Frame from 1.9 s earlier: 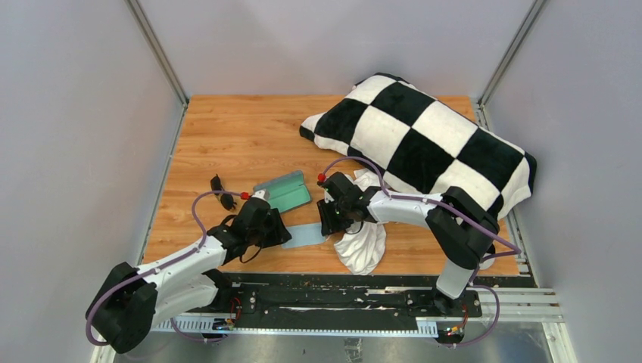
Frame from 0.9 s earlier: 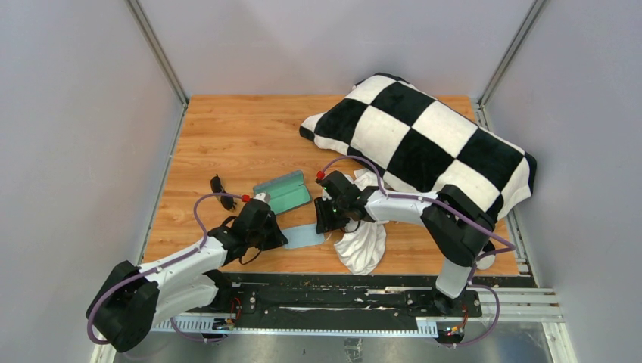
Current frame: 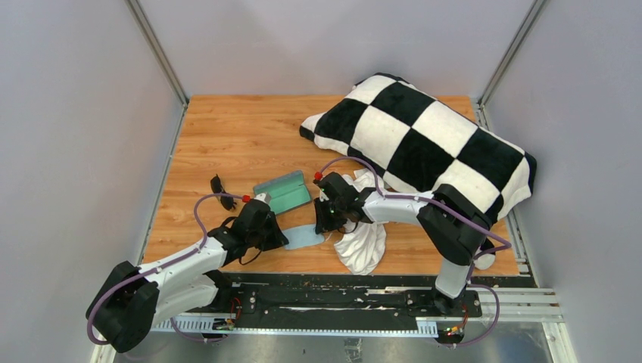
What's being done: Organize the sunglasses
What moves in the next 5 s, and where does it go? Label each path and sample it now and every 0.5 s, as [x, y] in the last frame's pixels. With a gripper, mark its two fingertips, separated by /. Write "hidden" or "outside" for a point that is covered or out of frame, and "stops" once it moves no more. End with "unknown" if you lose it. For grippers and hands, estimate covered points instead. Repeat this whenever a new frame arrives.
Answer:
light blue cleaning cloth: [303, 236] [302, 234] [292, 211] [289, 204] stops
robot's left gripper: [287, 241]/[287, 240] [287, 237]/[287, 237] [281, 214]/[281, 214] [273, 209]/[274, 209] [274, 209]/[274, 208] [273, 209]/[273, 209] [272, 208]/[272, 208] [272, 207]/[272, 207] [267, 208]/[274, 207] [264, 203]/[274, 201] [262, 206]/[271, 203]
robot's right gripper: [317, 232]/[319, 231] [317, 228]/[317, 228] [304, 205]/[304, 205] [297, 193]/[297, 193] [297, 195]/[297, 195] [298, 195]/[298, 195] [299, 197]/[299, 197] [299, 198]/[301, 197] [297, 196]/[302, 194] [298, 192]/[300, 191] [300, 197]/[300, 197]

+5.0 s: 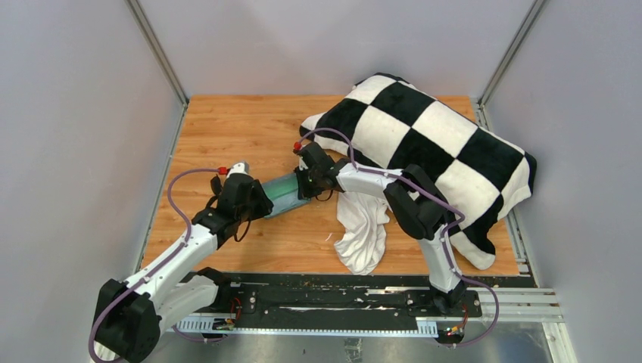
robot's left gripper: [262, 206]/[271, 203] [268, 207]/[275, 204] [272, 204]/[279, 201] [270, 205]/[277, 202] [270, 207]/[277, 205] [271, 205]/[278, 202] [270, 208]/[277, 206] [272, 200]/[279, 197] [263, 197]/[270, 194] [259, 199]/[266, 196] [275, 201]/[281, 198]
robot's right gripper: [300, 197]/[300, 197] [298, 193]/[298, 193] [298, 200]/[298, 200] [298, 201]/[298, 201] [299, 202]/[299, 202] [291, 200]/[291, 200] [289, 208]/[289, 208] [289, 207]/[289, 207] [286, 203]/[286, 203] [288, 208]/[288, 208] [292, 193]/[292, 193]

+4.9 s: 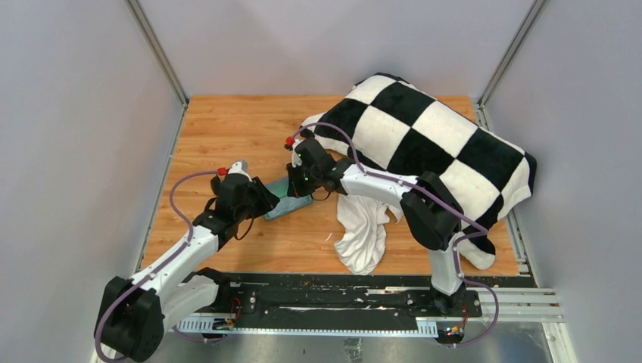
robot's left gripper: [271, 201]/[278, 198] [278, 204]/[284, 201] [277, 207]/[283, 205] [248, 186]/[255, 183] [216, 204]/[228, 194] [213, 196]/[231, 181] [212, 199]/[227, 188] [215, 194]/[226, 187] [221, 195]/[232, 188] [220, 196]/[228, 190] [222, 195]/[227, 192]
robot's right gripper: [289, 194]/[289, 194] [297, 201]/[297, 201] [298, 201]/[298, 201] [304, 184]/[304, 184] [320, 198]/[321, 197] [322, 202]/[324, 201] stops

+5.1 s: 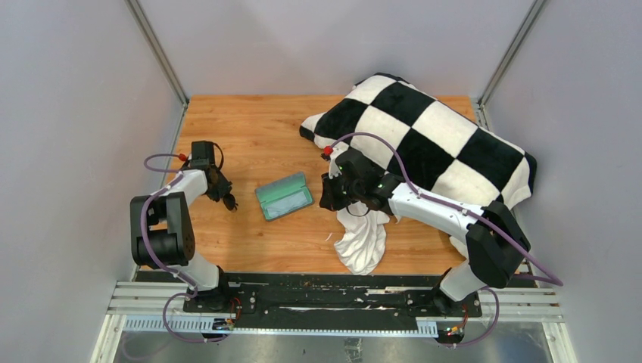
black sunglasses: [225, 195] [224, 192] [219, 185] [238, 179] [262, 180] [278, 180] hidden hidden hidden [286, 204] [286, 204]
robot's left gripper: [222, 195]/[227, 191] [222, 190]/[227, 187] [217, 181]/[222, 178] [238, 170]/[244, 170] [262, 171]/[268, 173] [283, 180]/[288, 184] [284, 197]/[287, 203] [284, 195]/[288, 201] [284, 198]/[288, 204] [281, 194]/[288, 207] [286, 182]/[298, 198]
robot's right gripper: [321, 204]/[321, 204] [320, 205]/[321, 205] [320, 206]/[321, 205] [324, 194]/[325, 194] [330, 184]/[331, 184] [341, 181]/[342, 181] [359, 177]/[361, 177] [362, 182]/[364, 181] stops

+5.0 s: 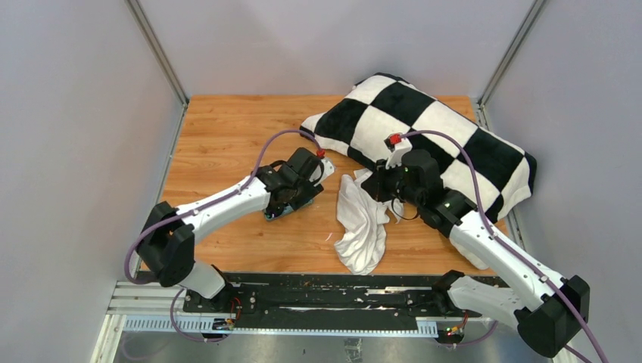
robot's left gripper: [286, 181]/[298, 198] [247, 152]/[266, 154] [258, 169]/[275, 170] [266, 183]/[281, 183] [271, 184]/[286, 183] [266, 185]/[282, 184] [264, 192]/[279, 190] [269, 191]/[284, 190] [278, 198]/[293, 197] [276, 201]/[293, 200] [275, 203]/[301, 210]
robot's right gripper: [362, 184]/[364, 184] [320, 208]/[322, 207] [302, 220]/[305, 219] [300, 212]/[305, 211] [299, 210]/[304, 209] [298, 209]/[304, 208] [301, 206]/[306, 205] [301, 206]/[306, 204] [301, 204]/[306, 203] [303, 203]/[310, 201] [317, 197]/[325, 195]

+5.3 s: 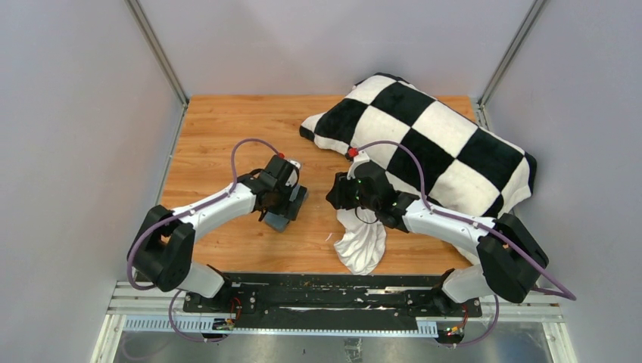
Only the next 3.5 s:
grey glasses case with green lining: [285, 207] [287, 209] [287, 209] [288, 208] [289, 208] [263, 187] [252, 170] [250, 166]
robot's left gripper: [268, 204]/[294, 214] [266, 213]/[291, 223] [271, 214]/[290, 222] [271, 206]/[298, 214] [273, 207]/[299, 216] [253, 191]/[274, 191] [236, 166]/[262, 162] [225, 165]/[255, 161]
robot's right gripper: [327, 196]/[336, 194] [327, 198]/[335, 196] [327, 198]/[335, 196] [327, 199]/[335, 197] [328, 200]/[336, 198] [329, 200]/[336, 199] [331, 202]/[348, 198] [365, 170]/[396, 169]

